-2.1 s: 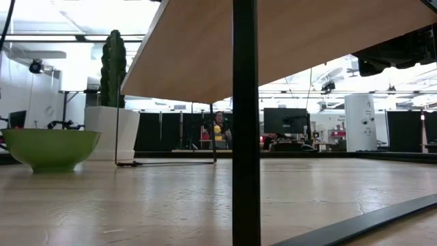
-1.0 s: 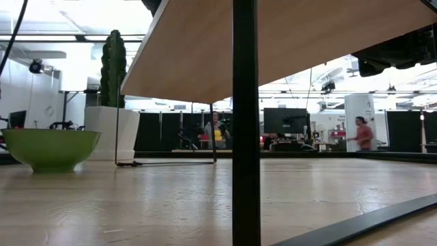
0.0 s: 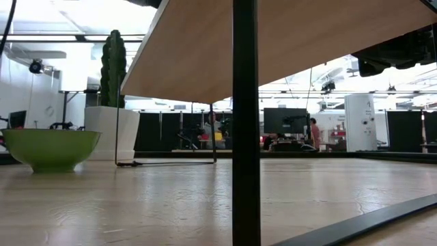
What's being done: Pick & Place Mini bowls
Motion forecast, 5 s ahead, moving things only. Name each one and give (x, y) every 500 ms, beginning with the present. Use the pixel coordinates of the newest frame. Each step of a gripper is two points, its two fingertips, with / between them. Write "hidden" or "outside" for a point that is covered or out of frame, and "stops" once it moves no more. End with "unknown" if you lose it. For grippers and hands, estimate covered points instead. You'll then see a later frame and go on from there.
green bowl: (52, 148) (52, 148) (52, 148) (52, 148) (51, 148) (51, 148) (52, 147) (53, 146) (53, 137) (47, 108) (41, 84)
left gripper: outside (92, 36)/(94, 29) (65, 86)/(71, 86) (44, 135)/(53, 137) (45, 128)/(51, 130) (52, 126)/(56, 124) (48, 132)/(52, 130) (44, 138)/(49, 135) (40, 130)/(45, 127) (32, 94)/(38, 93) (24, 66)/(31, 66)

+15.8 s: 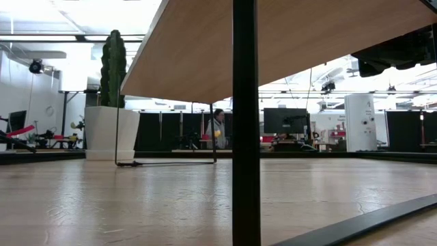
green bowl: hidden hidden (2, 80) (22, 15) hidden hidden hidden hidden hidden hidden hidden

